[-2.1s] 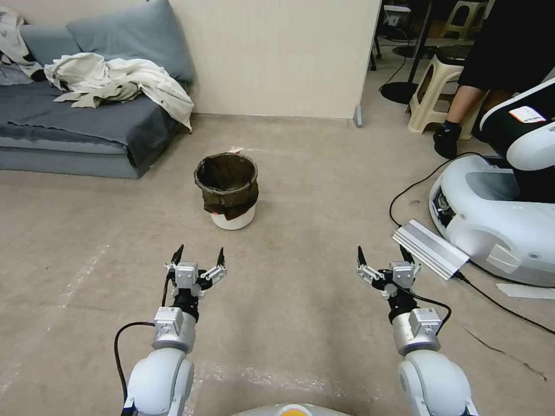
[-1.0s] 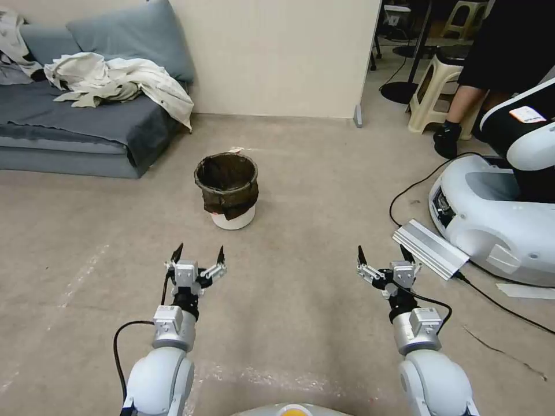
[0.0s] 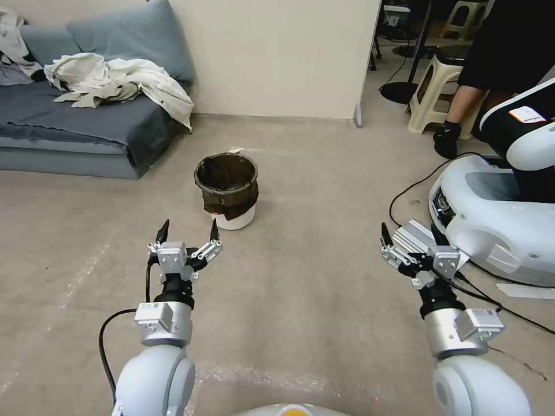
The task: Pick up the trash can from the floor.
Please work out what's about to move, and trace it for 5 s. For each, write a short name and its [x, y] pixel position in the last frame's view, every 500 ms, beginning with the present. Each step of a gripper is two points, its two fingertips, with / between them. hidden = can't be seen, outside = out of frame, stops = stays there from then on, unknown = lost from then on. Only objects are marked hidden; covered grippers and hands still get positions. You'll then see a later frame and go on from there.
white trash can with black liner: [228, 191] [241, 189] [264, 186] [276, 186] [276, 195] [276, 204] [276, 214] [275, 224] [275, 234] stops
robot's left gripper: [170, 221]/[217, 219] [165, 220]/[213, 219] [167, 221]/[215, 220] [167, 220]/[215, 219] [167, 220]/[215, 219] [167, 220]/[215, 219] [167, 220]/[214, 219] [169, 222]/[215, 219] [179, 214]/[221, 214] [190, 205]/[228, 208] [202, 211]/[237, 212]
robot's right gripper: [432, 223]/[384, 221] [436, 224]/[387, 221] [437, 224]/[387, 221] [435, 223]/[385, 221] [434, 223]/[384, 222] [434, 223]/[384, 221] [433, 223]/[383, 222] [432, 221]/[382, 220] [433, 220]/[383, 218] [425, 218]/[376, 217] [418, 220]/[371, 220]

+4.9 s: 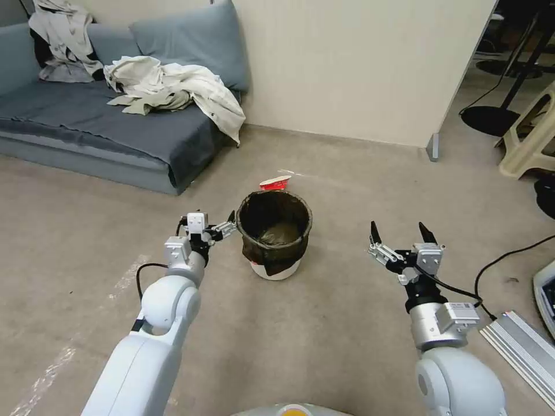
white trash can with black liner: [275, 234] [275, 234] [275, 234] [275, 234] [275, 234] [273, 234] [272, 235] [271, 235] [271, 237] [272, 238] [266, 224]
robot's left gripper: [199, 210]/[234, 211] [205, 215]/[239, 215] [221, 218]/[254, 219] [232, 224]/[264, 224] [233, 227]/[265, 226] [231, 225]/[261, 223] [228, 223]/[258, 222] [233, 227]/[255, 226] [240, 226]/[250, 226] [241, 225]/[243, 225] [229, 212]/[230, 212]

